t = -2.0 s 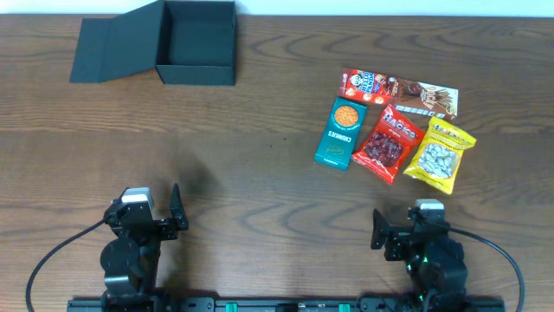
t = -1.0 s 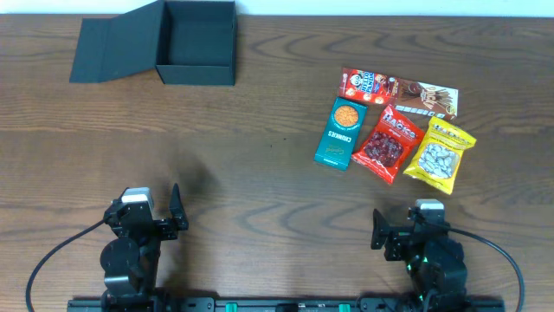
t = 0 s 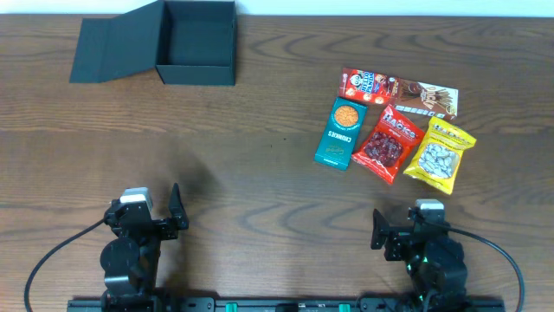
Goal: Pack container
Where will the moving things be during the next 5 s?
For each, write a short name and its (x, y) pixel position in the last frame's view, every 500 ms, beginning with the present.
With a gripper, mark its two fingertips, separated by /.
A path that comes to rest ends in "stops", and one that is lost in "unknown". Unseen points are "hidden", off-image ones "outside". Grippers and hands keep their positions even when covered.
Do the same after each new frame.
dark green box with hinged lid: (158, 46) (158, 46) (158, 46) (158, 46) (158, 46) (158, 46) (158, 46) (158, 48) (163, 63) (196, 94) (215, 97)
robot's left gripper: (132, 189)/(176, 185) (141, 194)/(172, 179) (153, 175)/(184, 169) (146, 117)/(185, 108) (152, 57)/(186, 38) (163, 71)/(191, 47) (164, 87)/(184, 56) (174, 91)/(184, 66) (175, 102)/(181, 92) (170, 131)/(170, 131) (180, 129)/(180, 129)

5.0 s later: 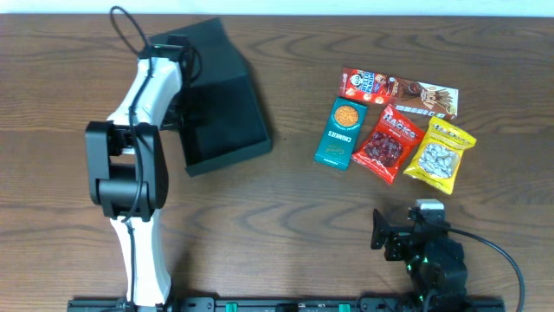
dark green box with hinged lid: (215, 97) (243, 102) (252, 101) stops
robot's left gripper: (180, 129)/(180, 129) (202, 122)/(203, 123) (216, 124)/(217, 124) (217, 125)/(218, 125) (218, 122)/(219, 122) (203, 116)/(218, 119) (205, 114)/(217, 116) (206, 103)/(235, 106) (194, 62)/(242, 63) (204, 67)/(250, 71) (205, 70)/(250, 74)
robot's right gripper: (376, 211)/(419, 210) (376, 211)/(419, 210) (376, 211)/(419, 210) (376, 211)/(419, 210) (376, 211)/(419, 210) (376, 211)/(419, 210) (376, 211)/(419, 210) (376, 211)/(419, 210) (376, 211)/(419, 210) (376, 211)/(419, 210) (365, 192)/(397, 192)

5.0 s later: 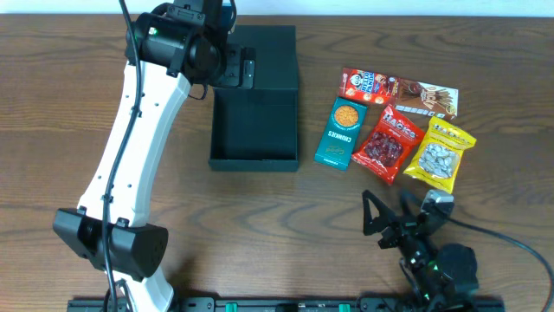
teal Chunkies cookie box: (340, 133) (340, 133) (340, 133) (340, 133) (340, 133) (340, 133) (340, 133) (337, 121) (333, 109) (278, 107) (246, 112)
robot's left gripper: (205, 70)/(250, 74) (188, 63)/(233, 65) (166, 61)/(211, 59) (166, 61)/(211, 59) (166, 61)/(211, 59) (166, 61)/(211, 59) (166, 61)/(211, 59) (166, 61)/(211, 59) (124, 62)/(170, 54) (71, 76)/(116, 60) (71, 77)/(116, 60)
robot's right gripper: (365, 192)/(397, 192) (366, 172)/(388, 173) (336, 106)/(369, 122) (321, 84)/(357, 94) (326, 117)/(360, 136) (327, 120)/(361, 139) (325, 127)/(359, 144) (321, 131)/(348, 139) (319, 110)/(344, 115) (256, 102)/(286, 101) (222, 126)/(253, 125)

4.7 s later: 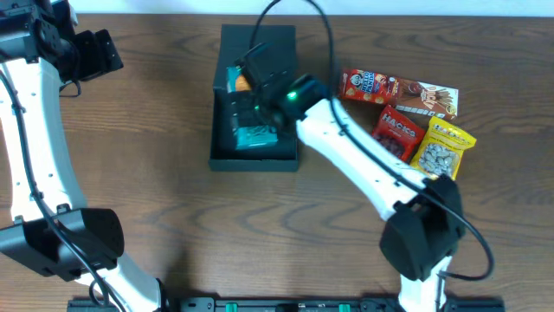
teal Chunkies cookie box: (251, 107) (243, 116) (238, 125) (237, 129) (234, 130) (229, 131) stops
red Hello Panda box: (369, 87) (369, 87) (369, 87) (369, 87) (369, 87) (369, 87) hidden (369, 87) (369, 87) (369, 87) (354, 92)
robot's right gripper: (231, 112)/(263, 109) (220, 129)/(254, 130) (223, 128)/(259, 129) (266, 127)/(266, 127) (256, 140)/(256, 140) (248, 145)/(248, 145) (295, 77)/(297, 76) (392, 35)/(392, 35) (380, 64)/(380, 64) (397, 69)/(397, 69) (390, 87)/(390, 87)

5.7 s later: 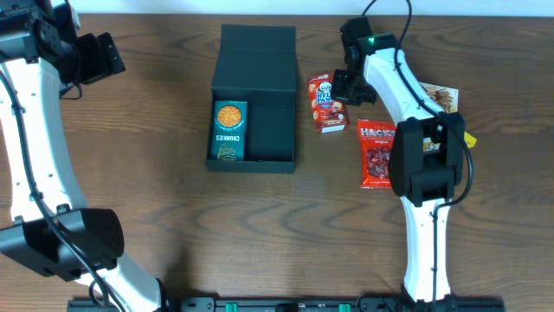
brown Pocky box: (426, 99) (426, 99) (426, 99) (425, 99) (420, 101) (405, 102) (390, 103) (378, 104) stops
robot's right gripper: (348, 101)/(348, 101) (410, 62)/(410, 62) (449, 66)/(449, 66) (442, 83)/(442, 83) (435, 88)/(435, 88) (404, 86)/(404, 86) (371, 76)/(372, 77) (343, 75)/(370, 86) (315, 84)/(350, 86) (306, 95)/(342, 85) (308, 101)/(344, 92)

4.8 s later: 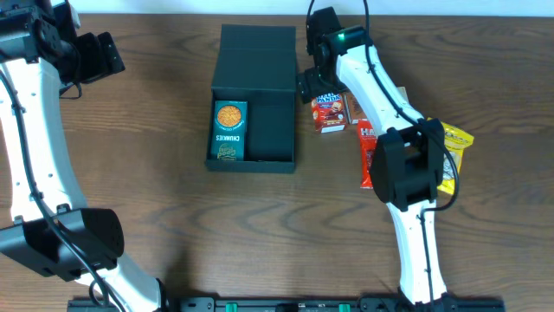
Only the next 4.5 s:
red Hello Panda box: (327, 102) (326, 103) (328, 95) (300, 91) (256, 99) (235, 126) (230, 127) (227, 127) stops
robot's right gripper: (308, 96)/(345, 87) (306, 106)/(341, 98) (313, 107)/(333, 103) (312, 63)/(334, 61) (232, 106)/(254, 106) (224, 118)/(245, 123) (211, 123)/(242, 126) (201, 126)/(242, 123) (197, 123)/(238, 119) (239, 84)/(283, 82)

